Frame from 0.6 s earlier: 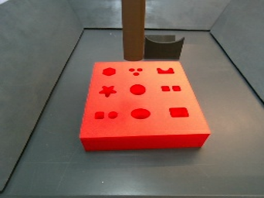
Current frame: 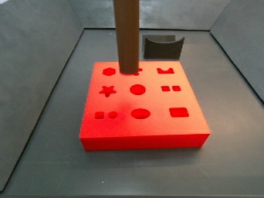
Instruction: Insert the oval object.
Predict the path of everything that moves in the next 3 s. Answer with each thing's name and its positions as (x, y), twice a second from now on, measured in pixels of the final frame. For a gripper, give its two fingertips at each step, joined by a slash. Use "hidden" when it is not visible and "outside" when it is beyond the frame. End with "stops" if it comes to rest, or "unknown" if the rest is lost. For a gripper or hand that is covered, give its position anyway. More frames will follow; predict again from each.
brown oval peg: (127, 26) (136, 46) (140, 62) (141, 70) (148, 73) (148, 76) (142, 80)
gripper: outside (144, 9)/(115, 11) (154, 26)/(124, 28) (151, 37)/(123, 38) (163, 42)/(135, 44) (161, 47)/(135, 49) (153, 53)/(128, 54)

